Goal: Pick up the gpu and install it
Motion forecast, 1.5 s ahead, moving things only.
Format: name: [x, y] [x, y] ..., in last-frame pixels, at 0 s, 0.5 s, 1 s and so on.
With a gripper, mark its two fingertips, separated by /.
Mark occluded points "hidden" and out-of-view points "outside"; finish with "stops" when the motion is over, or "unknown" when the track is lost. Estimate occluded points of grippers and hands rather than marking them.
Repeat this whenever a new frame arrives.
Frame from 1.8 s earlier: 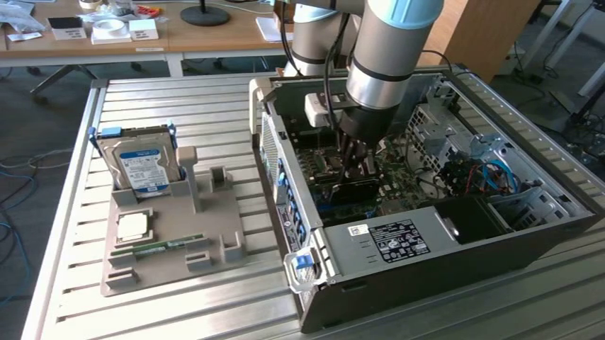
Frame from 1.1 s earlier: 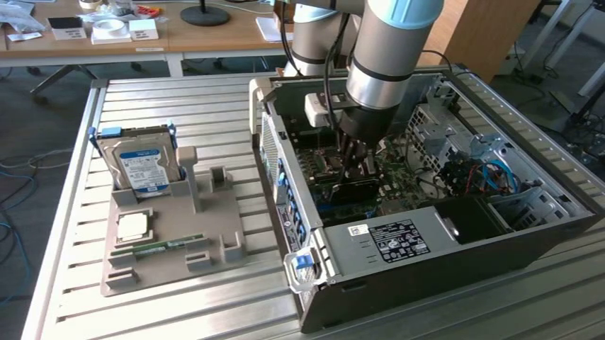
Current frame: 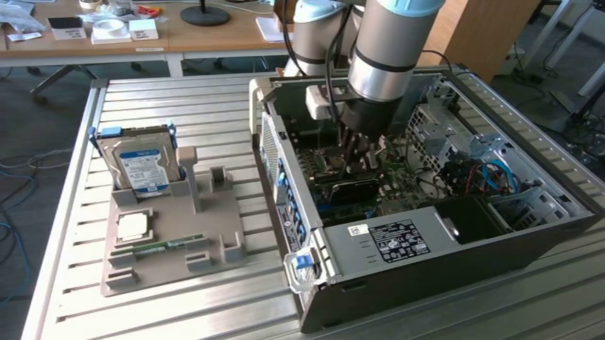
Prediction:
gripper: [347, 176]/[347, 176] [348, 170]/[348, 171] [350, 164]/[350, 164] [352, 158]/[352, 159]

